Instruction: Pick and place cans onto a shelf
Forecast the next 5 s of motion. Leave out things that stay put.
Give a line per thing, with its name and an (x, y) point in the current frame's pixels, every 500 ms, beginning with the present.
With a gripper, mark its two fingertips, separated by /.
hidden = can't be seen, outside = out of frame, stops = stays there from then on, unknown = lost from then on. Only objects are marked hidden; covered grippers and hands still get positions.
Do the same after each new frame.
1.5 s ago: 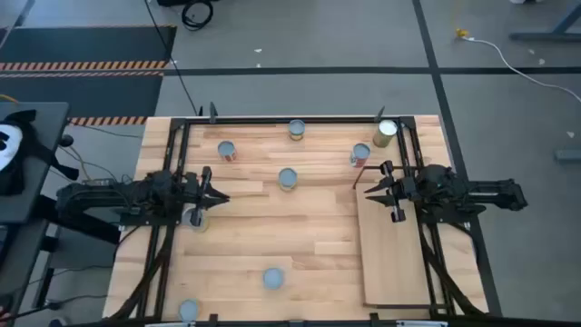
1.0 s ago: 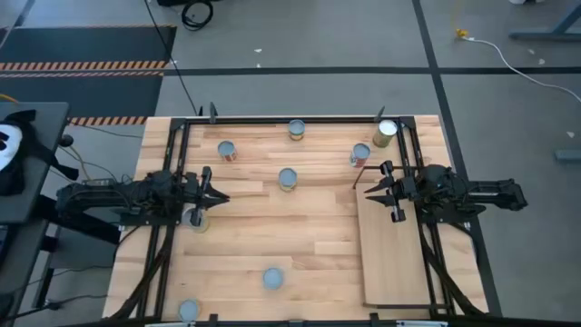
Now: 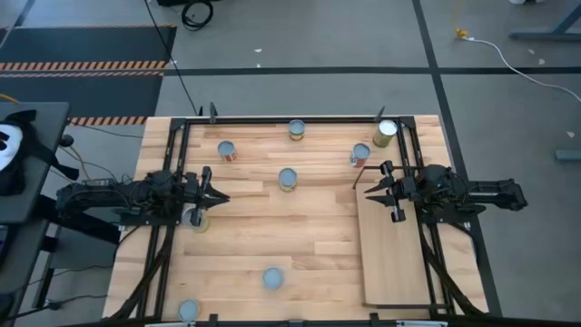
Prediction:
red and white labeled can: (360, 155) (360, 155) (360, 155) (360, 155) (360, 155) (360, 155) (360, 155) (360, 155) (358, 156) (354, 157) (342, 174)
robot's left gripper: (229, 198)/(229, 200) (229, 198)/(229, 200) (229, 198)/(229, 200) (222, 190)/(221, 192) (222, 183)/(222, 185) (222, 181)/(222, 184) (222, 181)/(221, 183) (222, 174)/(222, 176) (220, 168)/(220, 169) stops
robot's right gripper: (365, 196)/(364, 191) (365, 196)/(364, 191) (365, 196)/(364, 191) (364, 190)/(364, 185) (368, 175)/(368, 171) (353, 154)/(354, 150) (349, 148)/(354, 144) (350, 154)/(361, 149) (350, 156)/(357, 152) (348, 159)/(349, 158) (329, 164)/(329, 164)

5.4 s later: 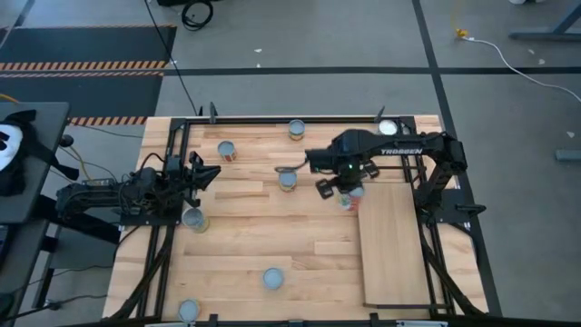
red and white labeled can: (351, 197) (376, 202) stops
robot's left gripper: (220, 168)/(220, 170) (218, 166)/(218, 167) (215, 159)/(215, 160) (218, 152)/(219, 157) (219, 151)/(220, 157) (217, 149)/(219, 155) (209, 147)/(212, 156) (204, 145)/(207, 153) (204, 146)/(206, 151) (204, 145)/(205, 151) (201, 139)/(202, 145)
robot's right gripper: (348, 193)/(348, 193) (371, 199)/(372, 199) (376, 197)/(376, 196) (368, 197)/(372, 196) (371, 197)/(374, 196) (369, 199)/(372, 198) (351, 190)/(358, 184) (300, 197)/(299, 188) (288, 186)/(287, 179) (286, 188)/(286, 181) (293, 188)/(293, 187)

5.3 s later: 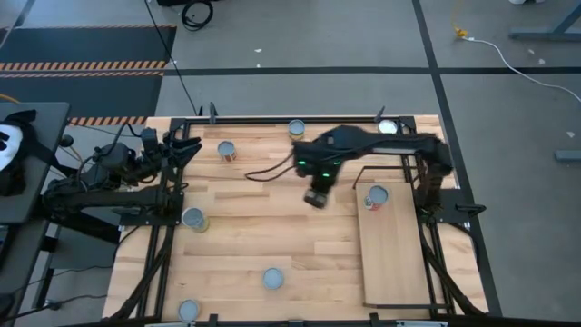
small yellow labeled can: hidden (376, 220) (401, 199) (405, 193) (405, 194) stops
robot's left gripper: (201, 139)/(202, 145) (201, 139)/(202, 145) (201, 140)/(202, 144) (205, 149)/(204, 155) (206, 153)/(204, 159) (207, 164)/(203, 170) (206, 163)/(202, 169) (206, 163)/(202, 169) (203, 155)/(200, 162) (220, 152)/(219, 159) (223, 153)/(221, 159)
robot's right gripper: (320, 198)/(320, 197) (375, 215)/(375, 215) (402, 196)/(403, 196) (401, 190)/(402, 189) (400, 191)/(402, 191) (396, 194)/(403, 193) (394, 197)/(404, 195) (390, 198)/(399, 197) (386, 179)/(396, 178) (376, 135)/(386, 132) (373, 123)/(382, 120)

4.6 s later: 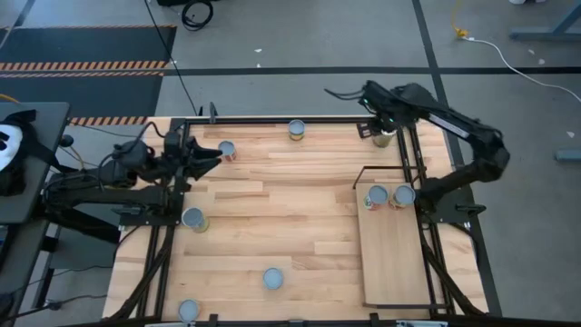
large green can with shiny lid: (385, 134) (385, 134) (387, 132) (388, 131) (388, 131) (388, 131) (388, 131) (388, 130) (388, 129) (383, 131) (374, 159)
robot's left gripper: (223, 153)/(221, 160) (223, 153)/(221, 159) (221, 146)/(221, 152) (221, 144)/(220, 150) (220, 142)/(220, 148) (220, 144)/(220, 149) (221, 147)/(221, 154) (217, 137)/(217, 143) (216, 136)/(216, 142) (218, 142)/(217, 149) (221, 149)/(220, 156)
robot's right gripper: (376, 129)/(385, 126) (375, 124)/(383, 122) (373, 134)/(381, 131) (376, 127)/(384, 123) (379, 123)/(389, 120) (374, 120)/(384, 119) (379, 118)/(389, 118) (378, 120)/(388, 118) (382, 120)/(382, 120) (380, 116)/(380, 116) (365, 145)/(366, 145)

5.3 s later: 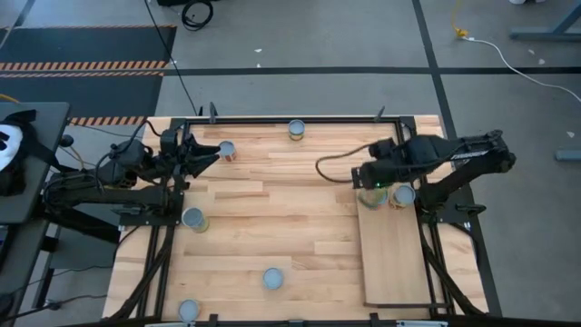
large green can with shiny lid: (373, 193) (378, 222) (378, 230) (379, 230) (380, 228) stops
large yellow-green labeled can: (195, 220) (195, 220) (195, 220) (195, 220) (195, 220) (195, 220) (195, 220) hidden (195, 220) (199, 215) (225, 196)
robot's left gripper: (221, 149)/(220, 156) (221, 149)/(220, 156) (221, 148)/(220, 156) (222, 156)/(219, 163) (223, 159)/(219, 166) (256, 157)/(256, 164) (225, 192)/(229, 198) (183, 248)/(189, 253) (164, 238)/(169, 244) (177, 229)/(181, 234) (208, 198)/(212, 204)
robot's right gripper: (371, 178)/(372, 178) (376, 220)/(376, 220) (370, 227)/(370, 227) (368, 224)/(368, 224) (376, 218)/(377, 218) (379, 230)/(381, 228) (360, 256)/(361, 248) (337, 250)/(338, 242) (307, 228)/(309, 221) (291, 196)/(294, 190) (287, 178)/(291, 173)

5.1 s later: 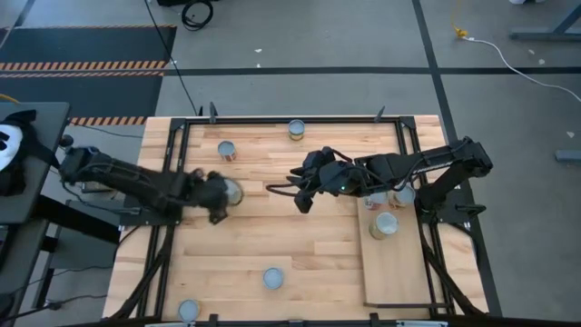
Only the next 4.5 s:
large yellow-green labeled can: (231, 192) (259, 178) (265, 182) (273, 187) (287, 199) hidden hidden hidden hidden (349, 220)
robot's left gripper: (219, 192)/(223, 198) (241, 170)/(242, 177) (247, 165)/(249, 182) (280, 181)/(279, 201) (269, 186)/(269, 207) (232, 169)/(238, 189) (225, 164)/(233, 183) (224, 165)/(234, 183) (229, 171)/(237, 191) (231, 164)/(238, 184)
robot's right gripper: (287, 177)/(291, 171) (289, 160)/(293, 154) (289, 155)/(295, 143) (308, 178)/(310, 158) (297, 209)/(299, 188) (277, 210)/(282, 188) (279, 209)/(284, 186) (285, 209)/(288, 188) (286, 207)/(289, 189) (325, 218)/(327, 197)

